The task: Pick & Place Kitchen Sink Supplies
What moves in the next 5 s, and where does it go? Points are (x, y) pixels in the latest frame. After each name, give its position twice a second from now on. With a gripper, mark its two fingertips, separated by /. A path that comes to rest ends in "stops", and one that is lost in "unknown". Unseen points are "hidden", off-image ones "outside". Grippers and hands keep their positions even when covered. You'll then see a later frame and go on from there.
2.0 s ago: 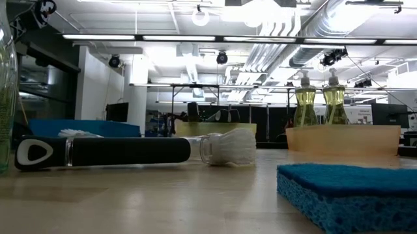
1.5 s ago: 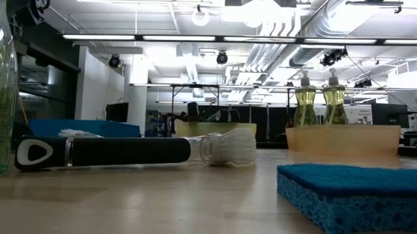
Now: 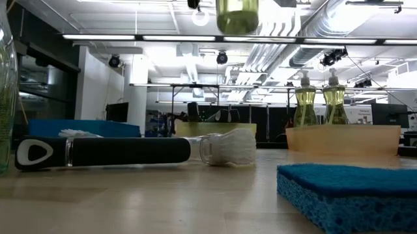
yellow soap pump bottle: (237, 3) (242, 7) (247, 11) (250, 14) (251, 14) (251, 16) (256, 26) (289, 31) (317, 41) (331, 61) (334, 70)
robot's left gripper: outside outside (245, 3)/outside (246, 2)/outside (247, 1)/outside (245, 4)/outside (240, 15)/outside (238, 19)/outside stops
robot's right gripper: outside outside outside outside outside outside outside outside/(283, 4) (296, 18)/(306, 23) (310, 39)/(325, 41) (313, 44)/(331, 45)

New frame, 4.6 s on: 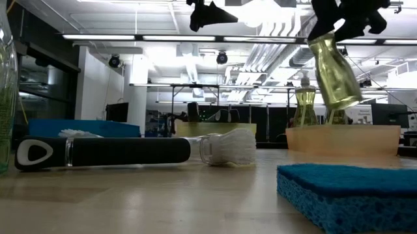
yellow soap pump bottle: (334, 64) (334, 72) (340, 85) (347, 98) (356, 104) (359, 110) (358, 111) (358, 111) (359, 110) (364, 109) (364, 109)
robot's right gripper: (310, 38)/(326, 41) (315, 45)/(334, 45) (326, 50)/(346, 49) (332, 68)/(354, 66) (341, 77)/(363, 74) (344, 83)/(368, 80) (340, 91)/(364, 87) (336, 99)/(362, 95) (338, 100)/(365, 96) (351, 103)/(380, 99) (351, 103)/(380, 101)

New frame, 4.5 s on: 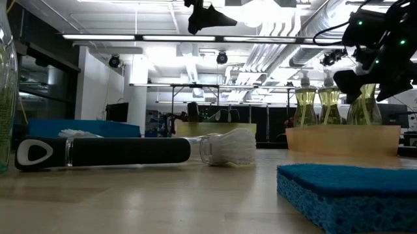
yellow soap pump bottle: (364, 109) (364, 109) (363, 109) (363, 109) (360, 109) (356, 108) (354, 108) stops
robot's right gripper: (351, 103)/(380, 99) (351, 103)/(380, 101) (349, 104)/(379, 104) (353, 109)/(385, 111) (350, 115)/(380, 118) (351, 119)/(383, 125) (351, 119)/(380, 128) (340, 108)/(364, 125) (339, 106)/(364, 124) (338, 94)/(356, 110) (351, 52)/(368, 73)

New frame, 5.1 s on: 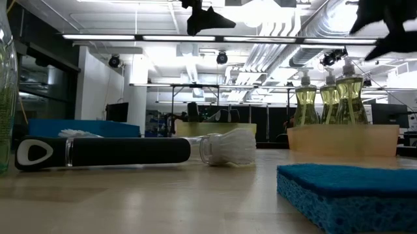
robot's right gripper: (350, 37)/(365, 61) outside/(340, 35) outside/(311, 6) outside/(409, 6) outside outside outside outside outside outside outside

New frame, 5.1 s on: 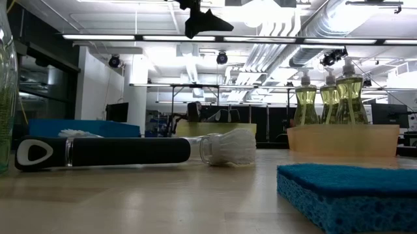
blue sponge: hidden (414, 154) (352, 76) (303, 45) (282, 29) (270, 25) (261, 25) (251, 25) (244, 21) stops
robot's left gripper: (233, 28)/outside (233, 27)/outside (233, 27)/outside (233, 26)/outside (235, 19)/outside (234, 20)/outside (232, 18)/outside (226, 28)/outside (226, 27)/outside (227, 19)/outside (229, 11)/(230, 7)
robot's right gripper: outside outside (413, 61)/(413, 61) (341, 35)/(341, 35) (313, 27)/(313, 27) (307, 22)/(307, 22) (287, 26)/(287, 26) (280, 27)/(280, 27) (272, 23)/(272, 23) stops

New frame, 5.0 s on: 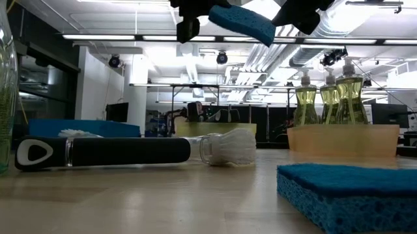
blue sponge: (242, 24) (242, 24) (243, 27) (210, 36) (160, 43) (122, 57) (98, 73) (109, 60) (141, 24) (126, 57) (110, 90)
robot's left gripper: (229, 11)/(230, 7) (229, 9)/(229, 9) (229, 10)/(230, 10) (201, 28)/(202, 28) (156, 32)/(156, 32) (117, 43)/(118, 43) (92, 64)/(93, 63) (100, 54)/(100, 54) (128, 23)/(128, 23) (109, 74)/(109, 74) (95, 98)/(96, 98)
robot's right gripper: (271, 25)/(271, 25) (271, 24)/(271, 25) (281, 11)/(278, 27) outside/(301, 11) outside/(306, 16) (303, 0)/(305, 18) (299, 3)/(304, 18) (294, 1)/(300, 17) (279, 11)/(287, 25) (276, 9)/(284, 24) (276, 10)/(284, 24)

